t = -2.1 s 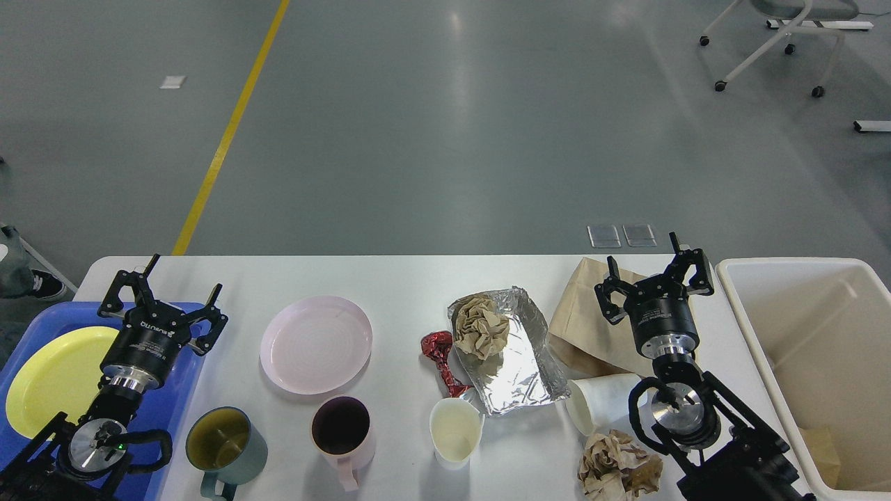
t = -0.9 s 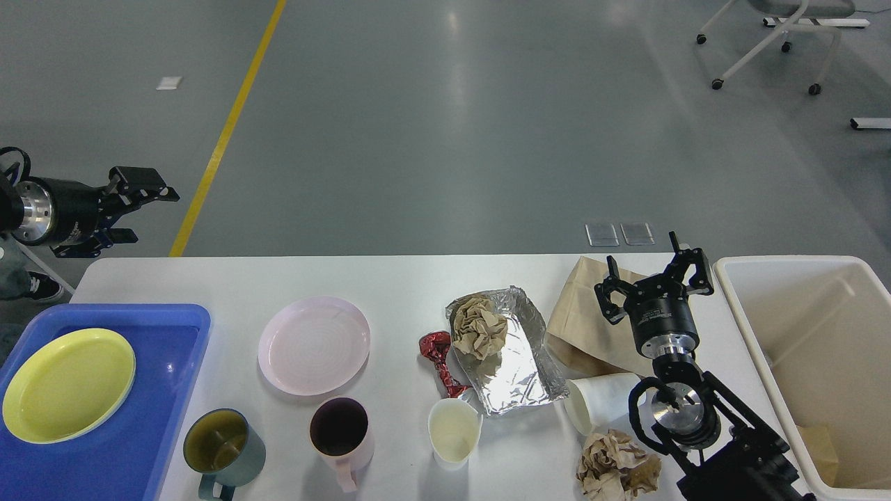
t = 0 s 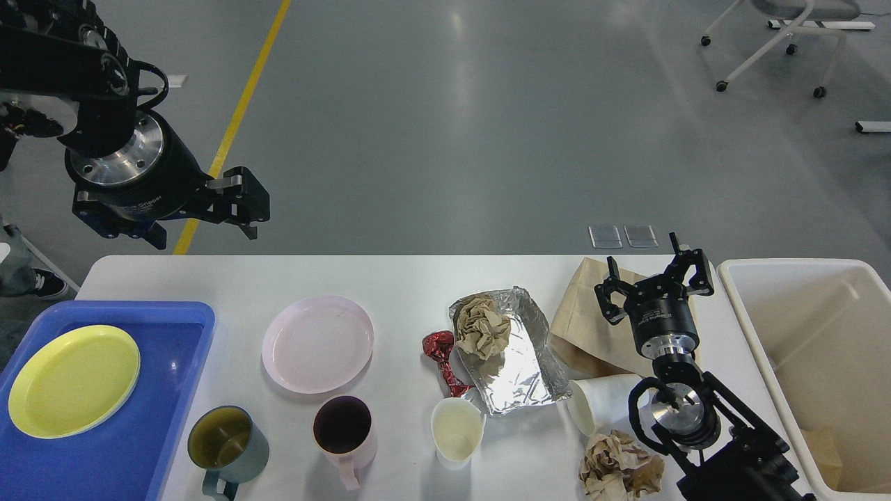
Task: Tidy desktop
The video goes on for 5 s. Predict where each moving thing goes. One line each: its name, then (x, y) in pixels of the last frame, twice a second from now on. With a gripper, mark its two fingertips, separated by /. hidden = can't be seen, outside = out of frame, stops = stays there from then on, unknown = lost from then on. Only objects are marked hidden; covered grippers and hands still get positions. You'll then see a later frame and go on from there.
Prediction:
teal mug: (226, 451) (226, 451) (226, 451) (226, 451) (226, 451) (226, 451) (209, 419) (192, 383) (187, 354) (140, 349) (33, 445)
robot's left gripper: (255, 231)/(175, 240) (250, 257)/(159, 264) (231, 347)/(153, 353) (217, 429)/(156, 428) (218, 436)/(164, 434) (191, 454)/(190, 454) (186, 452)/(186, 452) (145, 401)/(145, 401) (159, 346)/(159, 346) (92, 347)/(92, 347) outside

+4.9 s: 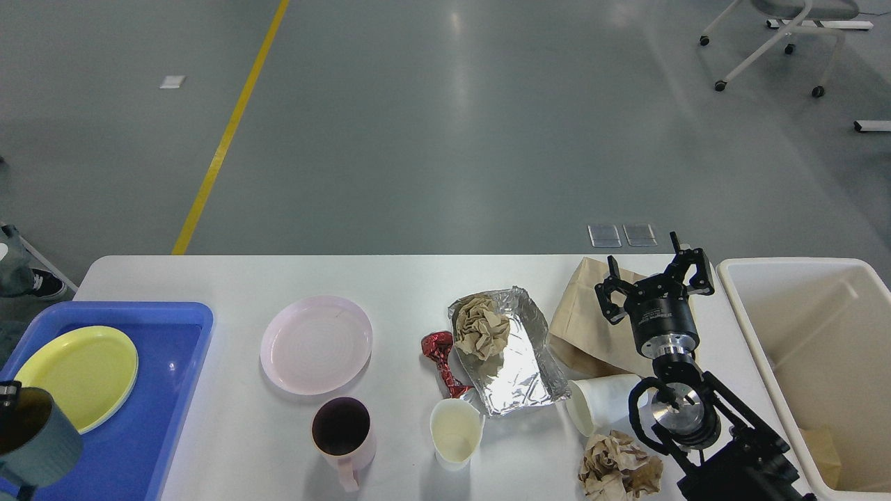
teal mug: (35, 443) (15, 461) (7, 481) (3, 492) (5, 482) stops
robot's left gripper: outside outside outside outside outside outside outside (171, 210)/(92, 219) (240, 225)/(146, 240) (257, 234)/(162, 250) (299, 297)/(216, 305)

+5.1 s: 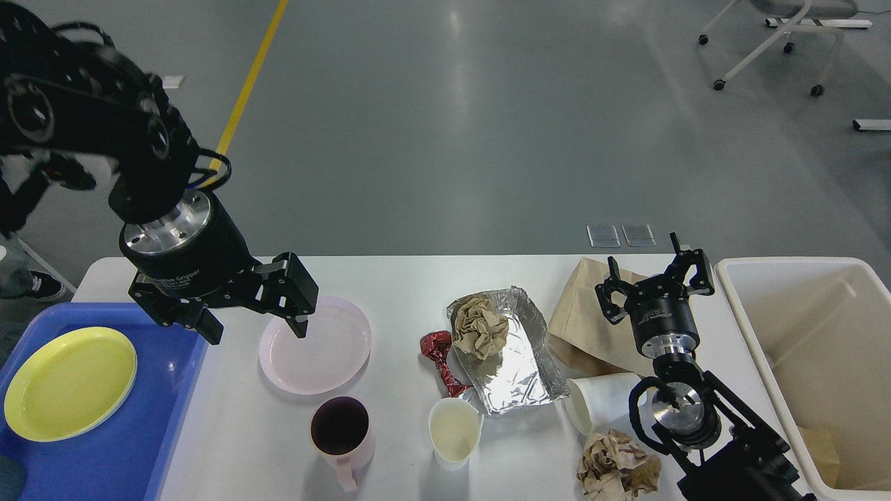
pink mug: (343, 441) (343, 441) (343, 441) (343, 442) (333, 438) (305, 401) (261, 349) (201, 326) (139, 306) (97, 367) (78, 429)
robot's left gripper: (300, 317)/(221, 324) (321, 416)/(262, 419) (339, 418)/(291, 423) (340, 438)/(318, 439) (307, 439)/(307, 439) (283, 410)/(283, 410) (249, 333)/(249, 333) (239, 305)/(239, 305) (93, 323)/(93, 323) (33, 427)/(33, 427) (35, 473)/(35, 473)

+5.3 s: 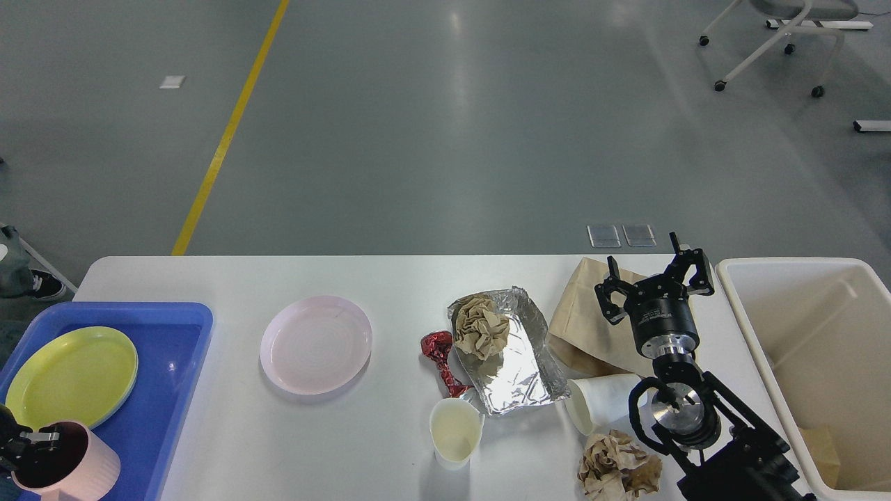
pink mug: (67, 465) (82, 463) (92, 462) stops
robot's left gripper: (37, 475)/(37, 475) (70, 468)/(30, 478) (66, 463)/outside (66, 326)/outside (222, 226)/(129, 230) (241, 250)/(148, 257) (286, 252)/(212, 273) (254, 307)/(207, 355) (296, 347)/(266, 395) (309, 381)/(290, 414) (303, 387)/(292, 410)

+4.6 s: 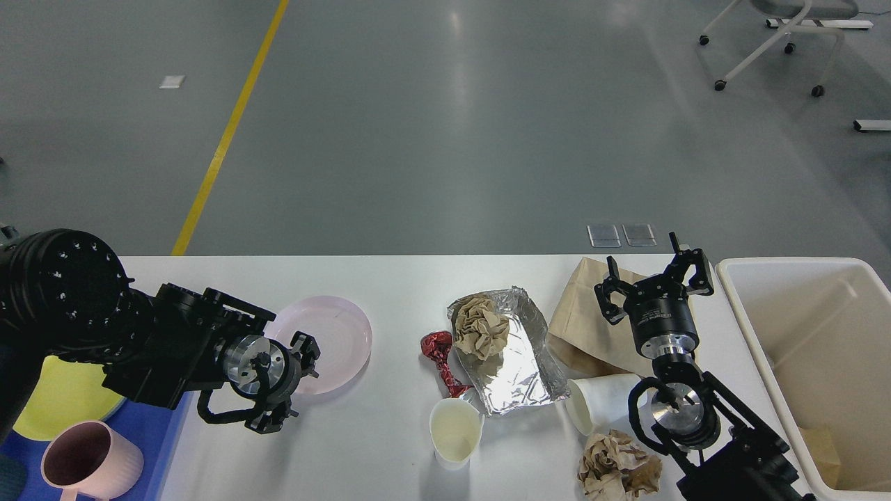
pink plate: (316, 345) (316, 345) (316, 345) (321, 345) (318, 340) (310, 290) (311, 258) (192, 291) (72, 325) (50, 345) (55, 359)
robot's left gripper: (306, 378)/(289, 410) (302, 386)/(292, 407) (295, 393)/(294, 397) (295, 394)/(295, 394) (285, 384)/(285, 384) (254, 315)/(254, 315) (239, 282)/(239, 282) (123, 272)/(123, 272) outside outside outside

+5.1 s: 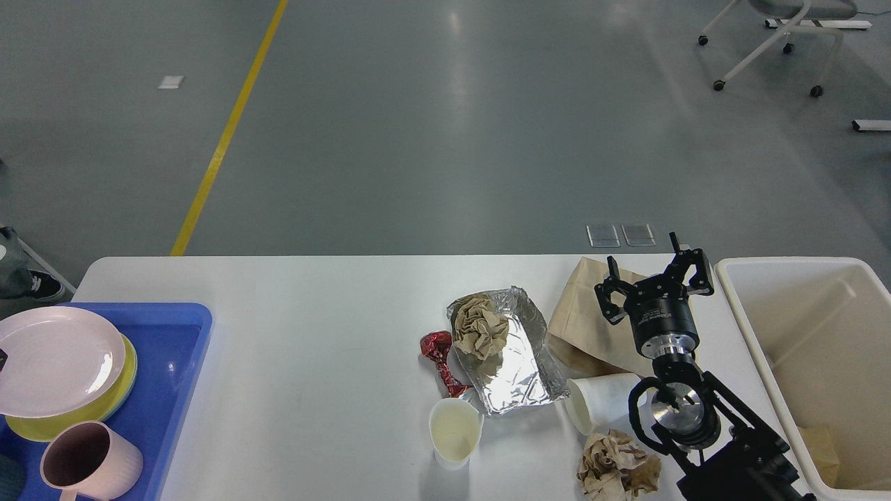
pink plate: (56, 362) (65, 366) (70, 372) (74, 374) stops
robot's left gripper: outside outside (14, 369)/outside (24, 307)/outside (93, 242)/(49, 290) (182, 200)/(186, 258) (197, 193)/(244, 231) (179, 201)/(235, 235) (165, 166)/(222, 202) (137, 221)/(194, 248) (152, 229)/(214, 252)

